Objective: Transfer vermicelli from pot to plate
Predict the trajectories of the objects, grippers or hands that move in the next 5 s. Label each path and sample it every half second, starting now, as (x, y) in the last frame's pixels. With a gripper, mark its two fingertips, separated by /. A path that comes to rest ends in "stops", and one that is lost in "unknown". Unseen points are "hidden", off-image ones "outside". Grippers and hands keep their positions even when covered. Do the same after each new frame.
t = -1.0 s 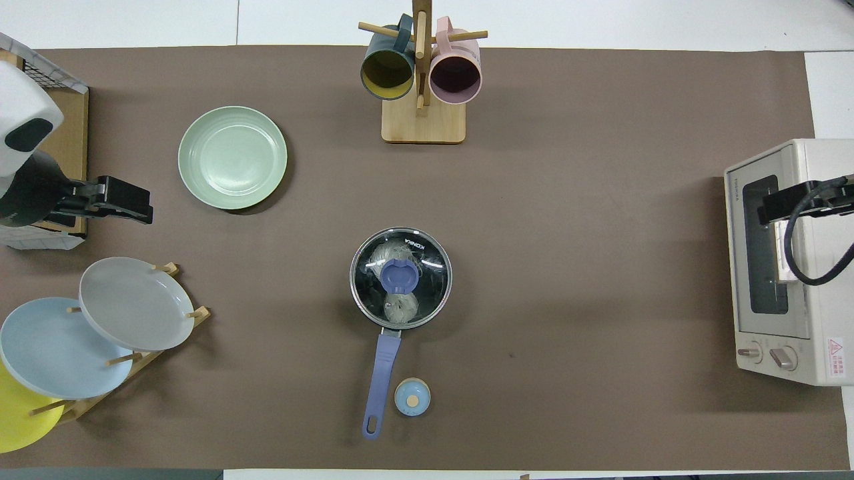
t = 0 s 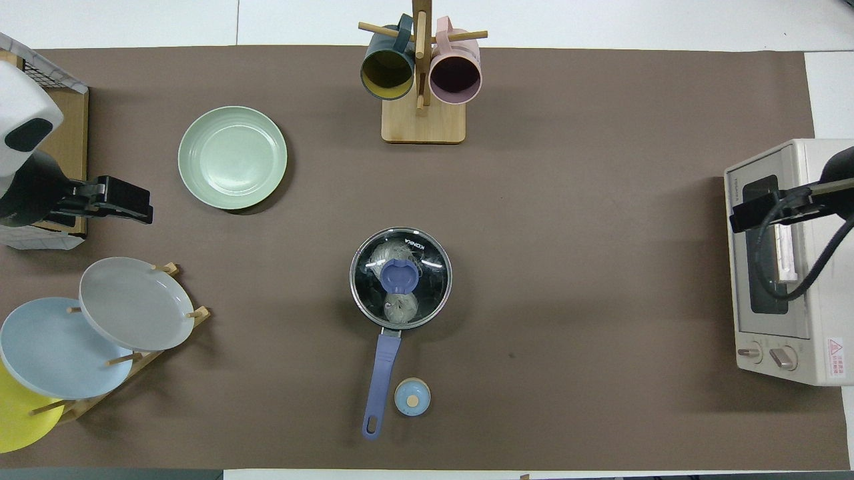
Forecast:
glass lid with blue knob: (400, 277) (400, 277) (400, 277) (400, 277) hidden hidden hidden hidden (523, 205) (595, 193) (611, 208)
robot's left gripper: (143, 213)/(70, 216) (143, 212)/(70, 216) (142, 210)/(69, 214) (142, 209)/(69, 213) (144, 210)/(72, 213) (145, 210)/(72, 213) (146, 210)/(73, 213) (147, 208)/(75, 211) (258, 226)/(191, 225) (405, 285)/(352, 284) (421, 280)/(372, 281)
robot's right gripper: (810, 211)/(738, 223) (652, 224)/(582, 231) (465, 243)/(402, 239) (429, 268)/(371, 267) (426, 278)/(372, 278) (425, 278)/(374, 278) (417, 278)/(382, 279) (427, 261)/(393, 262) (533, 202)/(500, 207) (617, 190)/(586, 197) (624, 218)/(596, 223)

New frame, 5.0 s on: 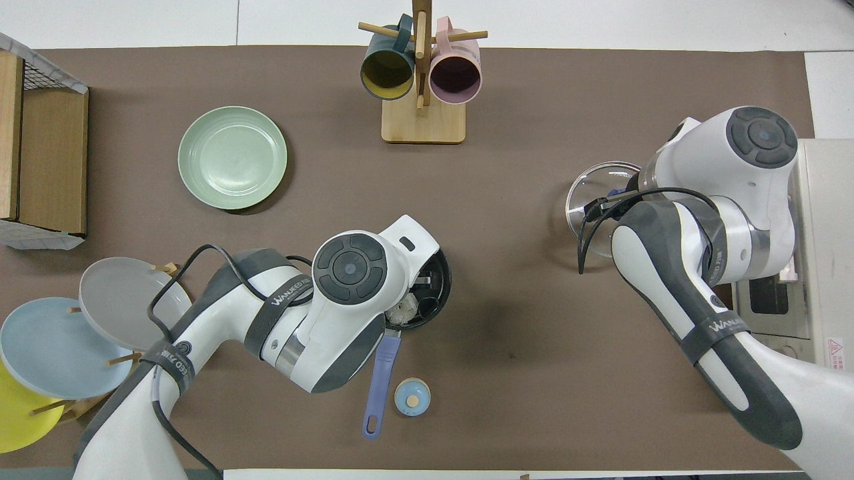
glass lid with blue knob: (611, 208) (598, 227) stops
white vermicelli bundle: (396, 281) (396, 281) (392, 275) (343, 238) (216, 160) (229, 145) (236, 152) stops
robot's left gripper: (421, 280)/(372, 281) (422, 282)/(377, 283) (404, 276)/(392, 277) (339, 230)/(325, 232) (208, 151)/(195, 154) (229, 143)/(218, 144) (237, 152)/(226, 151) (231, 150)/(190, 149) (157, 164)/(91, 165) (141, 224)/(70, 226) (133, 226)/(60, 227)
robot's right gripper: (624, 218)/(596, 223) (608, 226)/(582, 230) (621, 222)/(576, 228) (681, 213)/(628, 217) (757, 213)/(693, 219) (762, 228)/(697, 235) (788, 227)/(720, 232) (799, 222)/(730, 226) (821, 220)/(750, 222) (822, 213)/(749, 216) (822, 211)/(749, 215)

